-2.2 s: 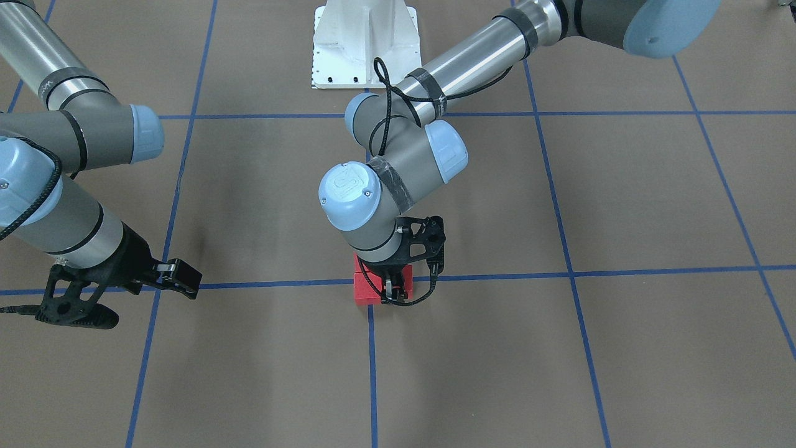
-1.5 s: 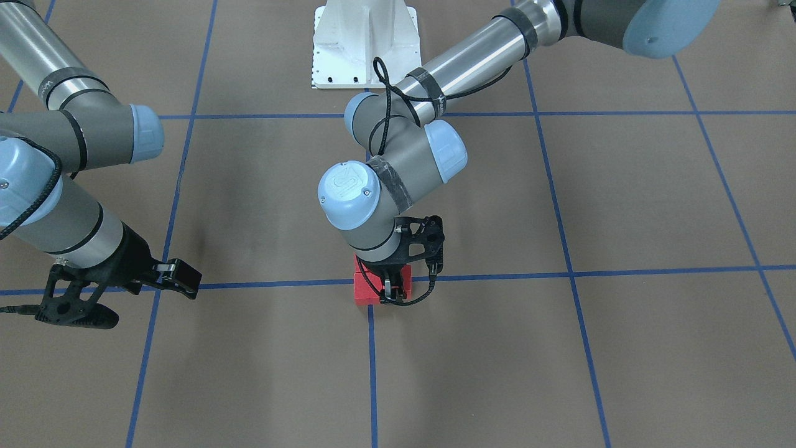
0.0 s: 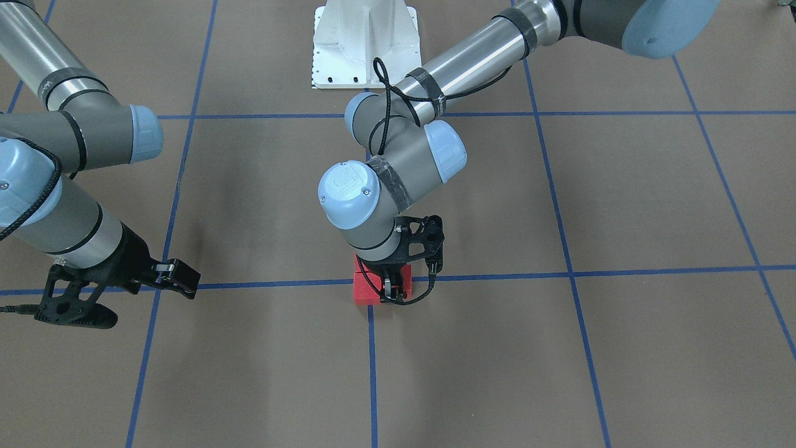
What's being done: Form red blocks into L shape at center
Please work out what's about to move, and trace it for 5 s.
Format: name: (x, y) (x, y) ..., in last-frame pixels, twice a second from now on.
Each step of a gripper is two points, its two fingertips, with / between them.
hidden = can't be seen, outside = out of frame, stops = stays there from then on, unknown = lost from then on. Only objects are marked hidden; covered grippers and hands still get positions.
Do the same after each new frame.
robot's left gripper: (402, 272)/(401, 297) (401, 276)/(401, 301) (402, 277)/(401, 302) (401, 277)/(400, 301) (400, 271)/(399, 304) (398, 264)/(396, 306) (399, 250)/(391, 295) (466, 232)/(446, 275) (629, 251)/(590, 283) (777, 259)/(730, 279) outside
robot's right gripper: (193, 294)/(141, 290) (192, 294)/(140, 291) (192, 294)/(140, 291) (192, 294)/(140, 291) (191, 295)/(139, 291) (191, 295)/(139, 292) (187, 296)/(135, 293) (158, 302)/(105, 298) (60, 322)/outside outside outside

